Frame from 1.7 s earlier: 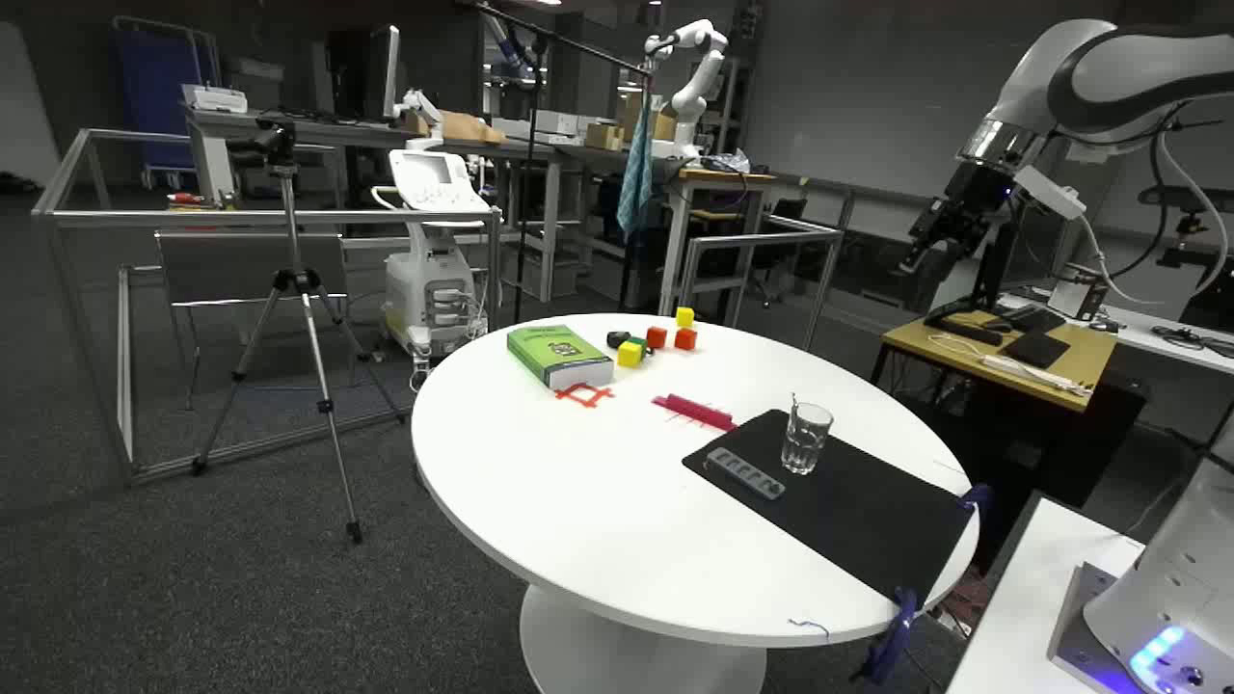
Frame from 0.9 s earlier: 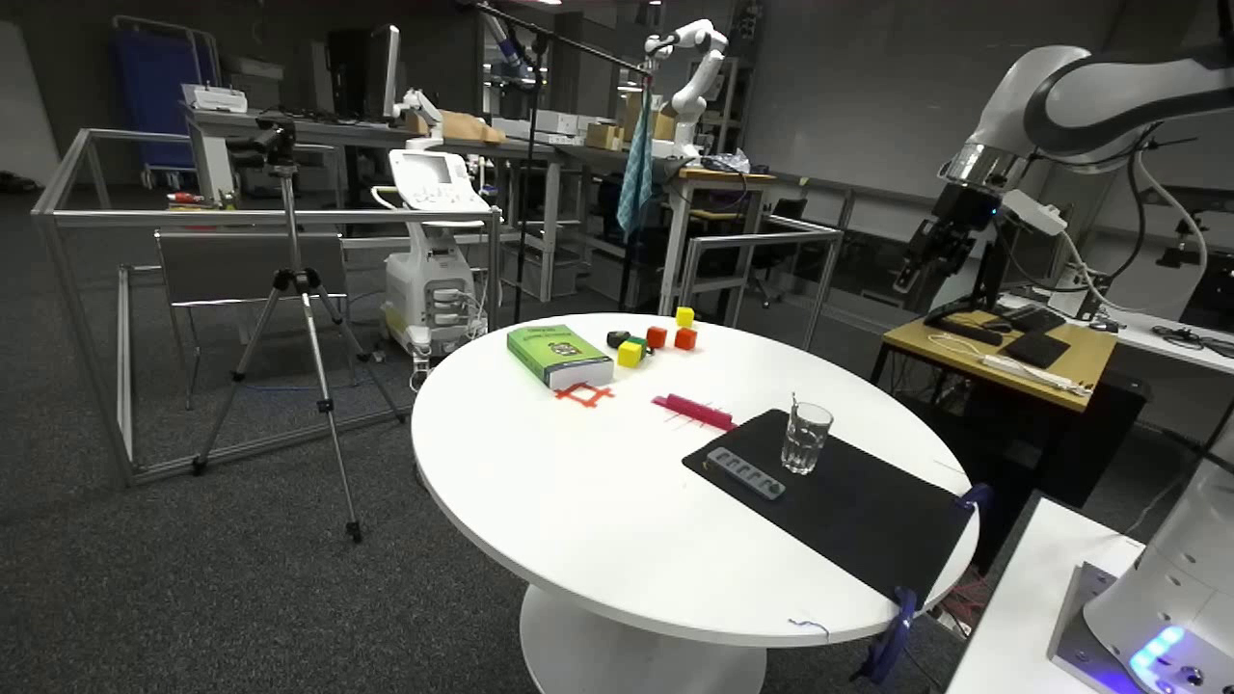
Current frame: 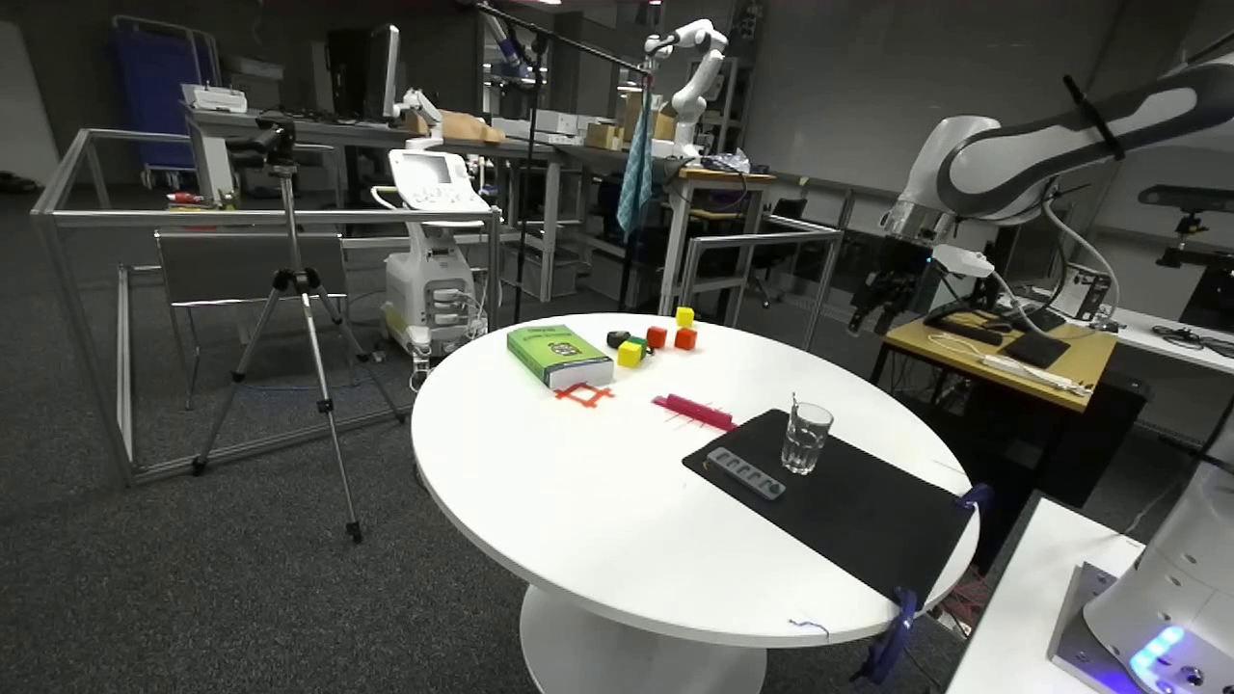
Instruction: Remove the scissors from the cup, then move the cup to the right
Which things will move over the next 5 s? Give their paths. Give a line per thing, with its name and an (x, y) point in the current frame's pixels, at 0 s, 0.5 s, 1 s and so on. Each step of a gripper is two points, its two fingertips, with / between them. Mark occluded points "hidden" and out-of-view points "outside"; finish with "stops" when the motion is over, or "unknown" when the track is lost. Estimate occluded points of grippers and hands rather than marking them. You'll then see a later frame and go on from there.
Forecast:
gripper: (877, 334)/(852, 334) (874, 335)/(848, 336) (860, 363)/(824, 362) (853, 387)/(811, 383) (841, 392)/(798, 384) (829, 398)/(786, 388) (824, 403)/(783, 393) (812, 402)/(795, 399) (804, 400)/(804, 400) (803, 400)/(803, 399) (826, 395)/(803, 392)

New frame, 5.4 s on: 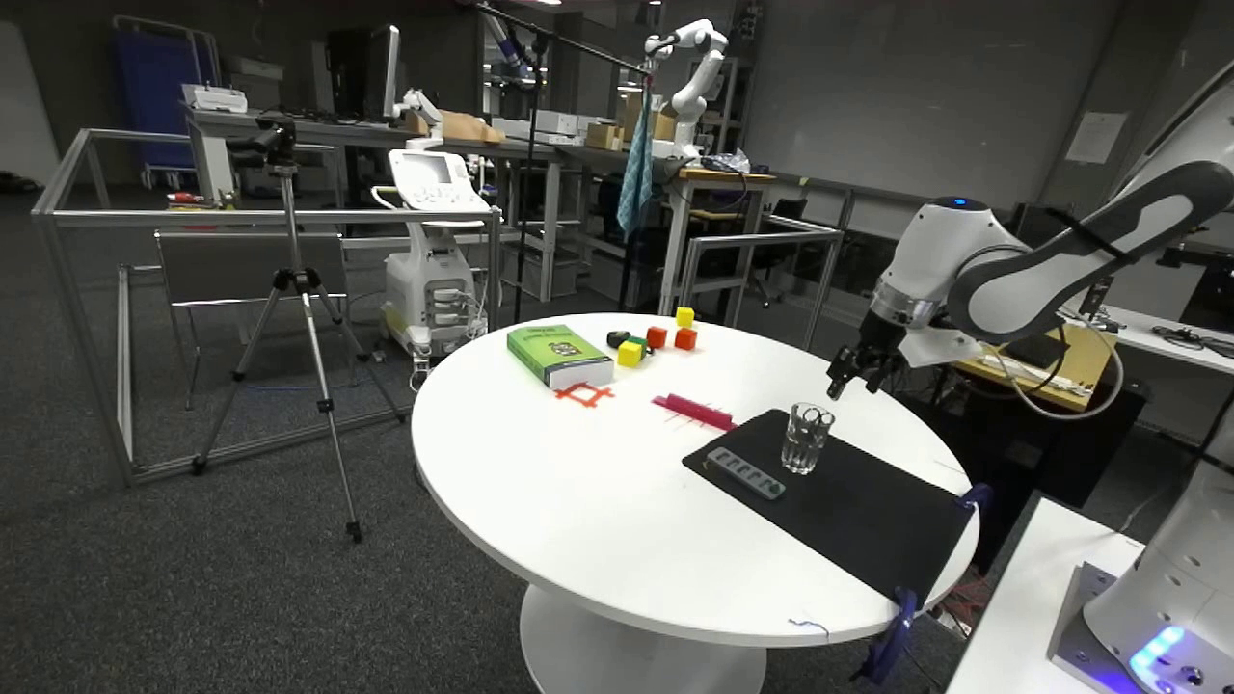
gripper: (866, 390)/(831, 397) (884, 385)/(866, 406) (875, 387)/(867, 413) (851, 386)/(843, 412) (845, 390)/(835, 417) (847, 402)/(836, 428) (842, 412)/(828, 436) (832, 406)/(818, 429) (823, 407)/(814, 422) (818, 412)/(817, 413) (815, 406)/(814, 408)

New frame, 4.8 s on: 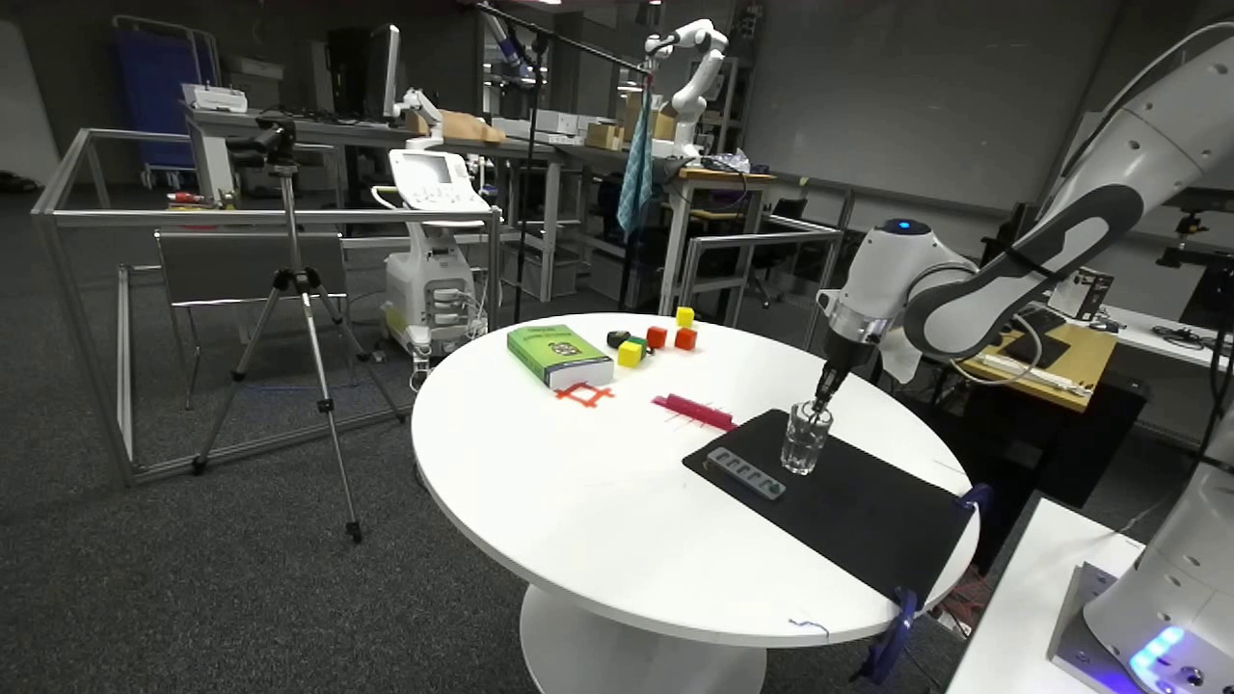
small metal scissors: (808, 428) (808, 415) (808, 392) (819, 368) (828, 341) (850, 332) (886, 359) (921, 394) (931, 416) (929, 437) (929, 449)
gripper: (816, 408)/(815, 410) (813, 397)/(813, 398) (815, 375)/(814, 376) (830, 351)/(829, 352) (838, 321)/(837, 322) (860, 313)/(858, 314) (891, 341)/(889, 342) (928, 377)/(925, 378) (932, 398)/(929, 399) (929, 419)/(927, 420) (928, 433)/(926, 435)

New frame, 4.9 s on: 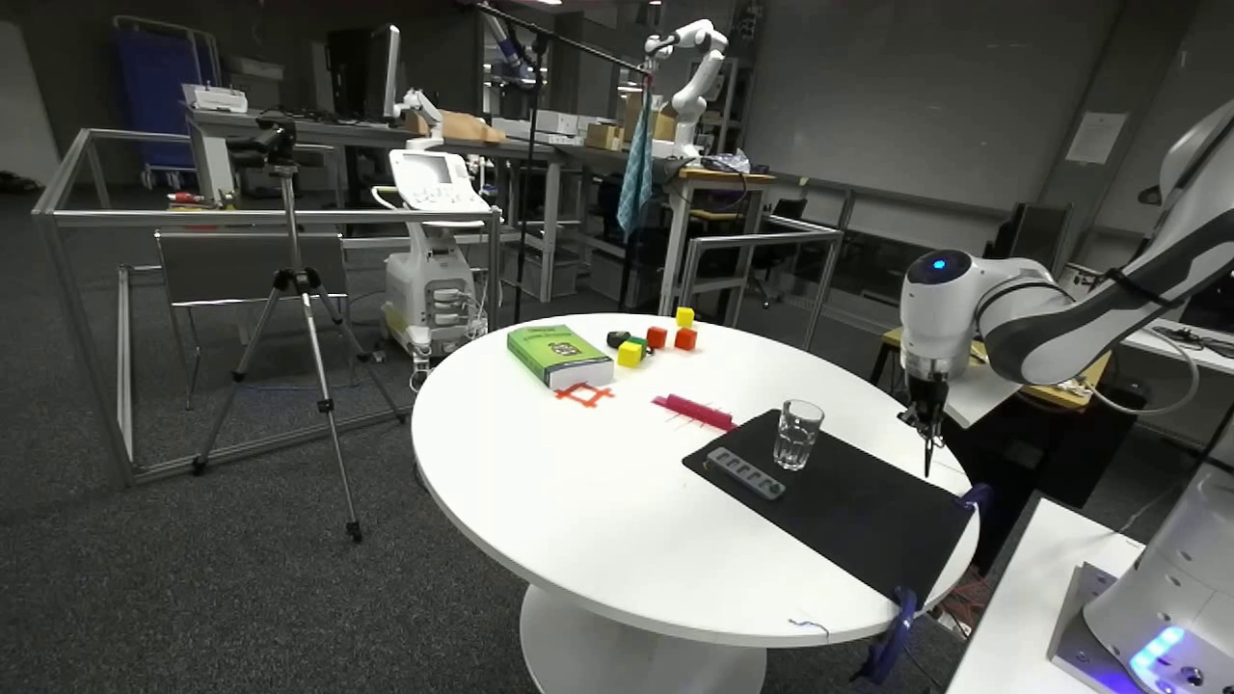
small metal scissors: (929, 447) (929, 458) (923, 470) (915, 479) (908, 490) (901, 502) stops
gripper: (928, 432)/(926, 433) (927, 445)/(925, 446) (921, 454)/(918, 455) (927, 443)/(902, 460) (930, 435)/(892, 460) (922, 429)/(883, 453) (895, 417)/(854, 436) (866, 395)/(825, 404) (844, 373)/(804, 375) stops

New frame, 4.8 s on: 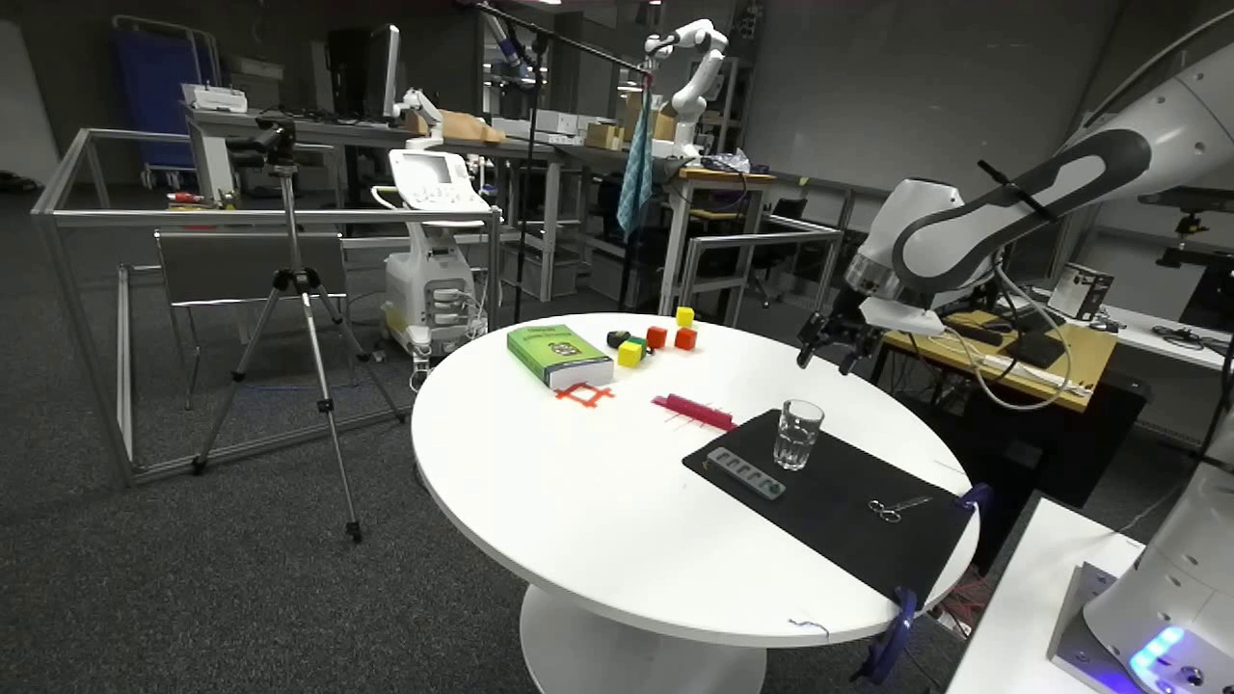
clear glass cup: (796, 436) (796, 436) (796, 436) (796, 436) (796, 436) (796, 436) (795, 435) (794, 434) (792, 434) (783, 423) (773, 411)
gripper: (840, 372)/(801, 366) (863, 390)/(822, 386) (870, 400)/(828, 399) (850, 405)/(810, 402) (837, 407)/(797, 404) (825, 411)/(787, 408) (818, 415)/(780, 412) (815, 413)/(777, 410) (810, 414)/(777, 412) (805, 411)/(771, 408) (791, 391)/(758, 386)

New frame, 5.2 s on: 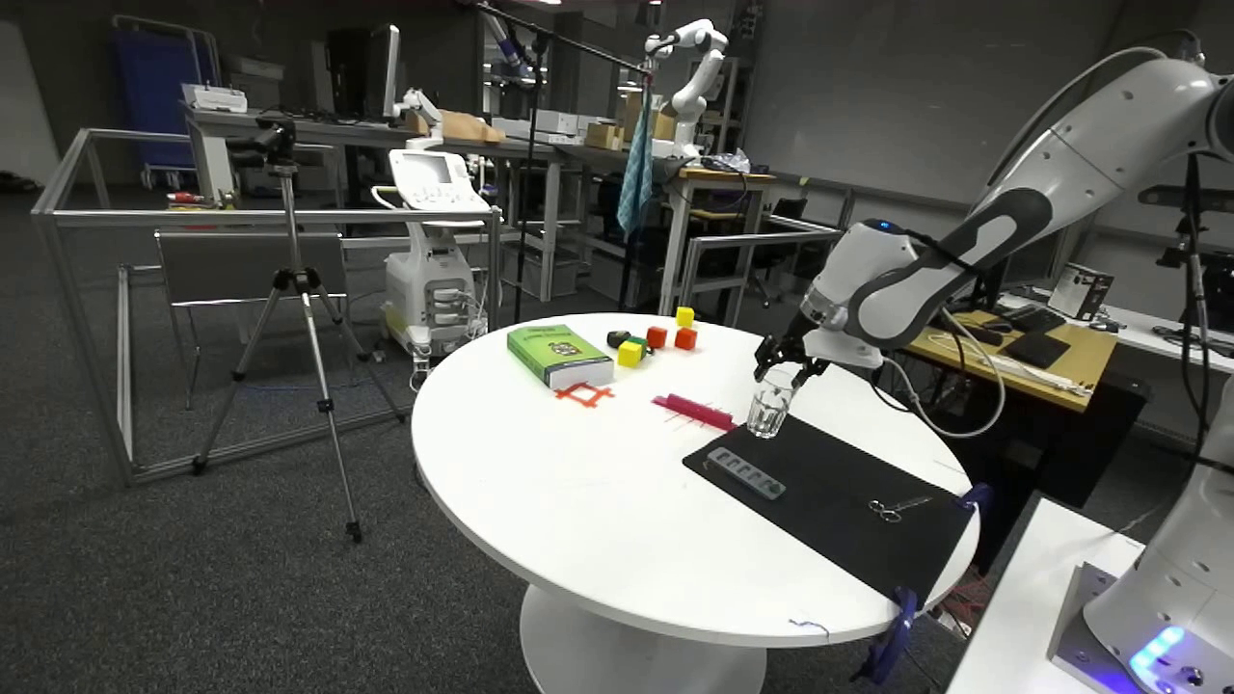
clear glass cup: (769, 407) (769, 388) (764, 366) (770, 364) (780, 361) (791, 369) (800, 374) stops
gripper: (791, 385)/(757, 379) (790, 369)/(756, 362) (787, 351)/(754, 341) (793, 351)/(760, 340) (803, 347)/(771, 335) (813, 356)/(781, 346) (822, 363)/(790, 354) (826, 362)/(794, 354) (827, 371)/(795, 363) (826, 365)/(790, 356) (824, 349)/(787, 340)

